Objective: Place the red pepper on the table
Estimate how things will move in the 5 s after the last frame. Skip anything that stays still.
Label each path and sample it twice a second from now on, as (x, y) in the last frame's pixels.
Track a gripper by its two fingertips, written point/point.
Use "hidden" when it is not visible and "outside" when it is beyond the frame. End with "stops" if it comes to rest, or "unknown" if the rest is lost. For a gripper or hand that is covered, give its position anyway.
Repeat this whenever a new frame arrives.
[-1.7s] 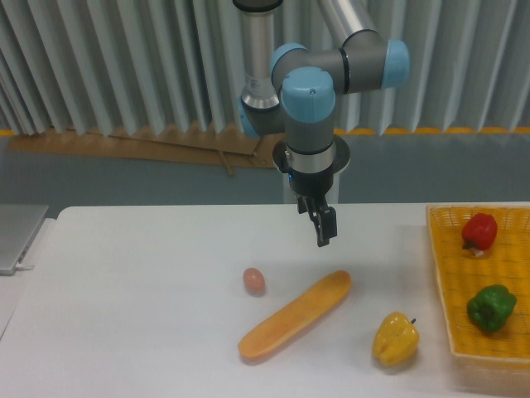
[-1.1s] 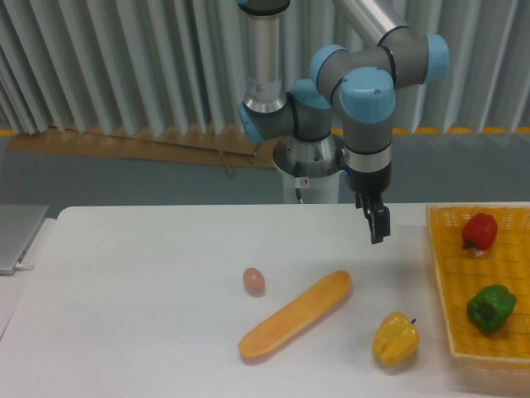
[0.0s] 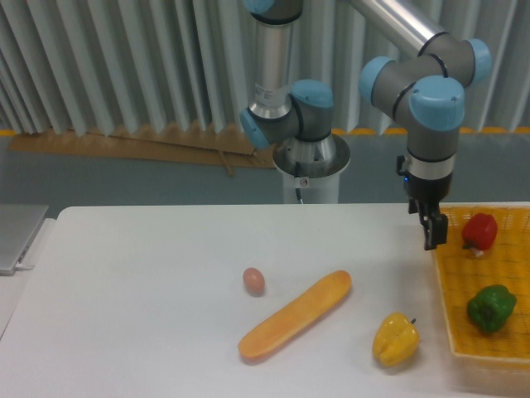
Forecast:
red bell pepper: (479, 231) (479, 231) (479, 231) (479, 231) (479, 231) (479, 231) (473, 228) (464, 226) (466, 228) stops
black two-finger gripper: (412, 213)/(430, 249) (439, 218)/(455, 254) (461, 218)/(481, 252) (473, 216)/(505, 246) (475, 223)/(513, 249) (490, 232)/(524, 258) (485, 235)/(520, 260) (468, 226)/(508, 250) (463, 219)/(503, 244) (456, 218)/(493, 245) (458, 218)/(492, 247)

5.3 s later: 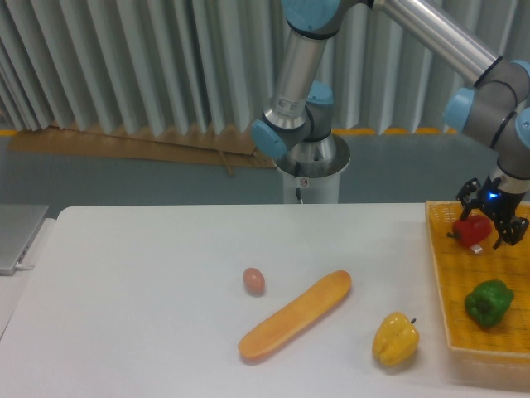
red bell pepper: (472, 230) (477, 230) (478, 231) (477, 230) (476, 230) (474, 230) (473, 230) (470, 231) (455, 229) (430, 224) (399, 233)
black two-finger gripper: (462, 219)/(496, 248) (467, 222)/(500, 251) (475, 217)/(510, 244) (478, 213)/(515, 238) (469, 213)/(504, 239) (460, 214)/(493, 240) (460, 216)/(488, 238) (461, 218)/(486, 237) (446, 216)/(470, 236) (422, 210)/(446, 231) (392, 219)/(415, 241)

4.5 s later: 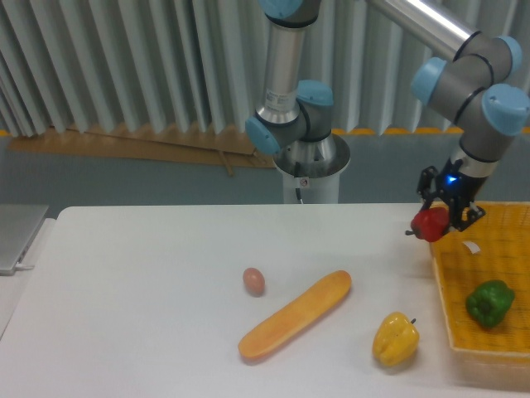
red bell pepper: (430, 224) (399, 233) (368, 243) (337, 252) (342, 274) (348, 296) (344, 307) (336, 313) (332, 327) (330, 334) (331, 334)
black two-finger gripper: (422, 210)/(446, 231) (392, 219)/(415, 241) (361, 229)/(384, 251) (330, 238)/(354, 261) (336, 258)/(359, 282) (342, 278)/(364, 303) (338, 288)/(360, 315) (330, 295)/(350, 321) (326, 308)/(345, 335) (325, 316)/(344, 342) (338, 308)/(364, 336)

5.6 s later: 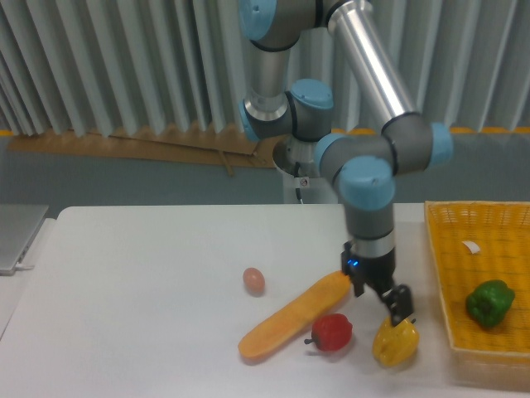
black two-finger gripper: (358, 295)/(395, 325) (377, 264)/(419, 290) (370, 257)/(411, 282) (354, 257)/(392, 283) (349, 227)/(388, 253) (363, 220)/(399, 248) (370, 221)/(402, 251) (376, 221)/(405, 252) (383, 219)/(410, 252) (393, 218)/(418, 251) (403, 216)/(426, 249)

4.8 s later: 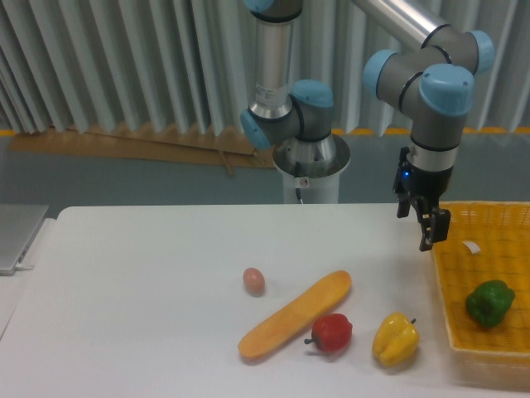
black two-finger gripper: (402, 216)/(425, 250) (406, 216)/(428, 249) (410, 217)/(435, 250) (414, 219)/(442, 251) (425, 221)/(455, 251) (437, 226)/(470, 256) (461, 242)/(497, 272) (463, 248)/(499, 278) (465, 254)/(501, 284) (466, 260)/(503, 290) (473, 268)/(510, 299)

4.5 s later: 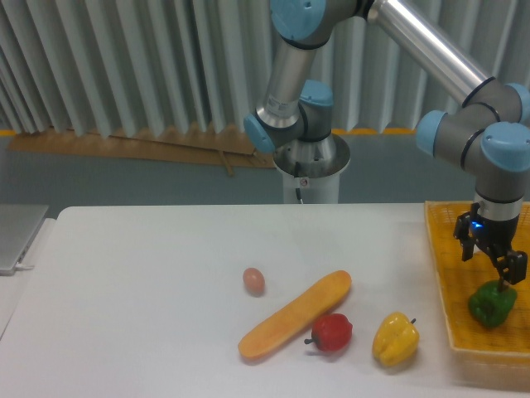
black two-finger gripper: (466, 260)/(503, 290) (473, 268)/(510, 299) (480, 277)/(517, 307) (479, 283)/(516, 314) (479, 286)/(514, 318) (477, 289)/(512, 321) (479, 289)/(511, 320) (482, 289)/(510, 318) (481, 289)/(507, 318) (477, 289)/(504, 319) (476, 286)/(507, 316)

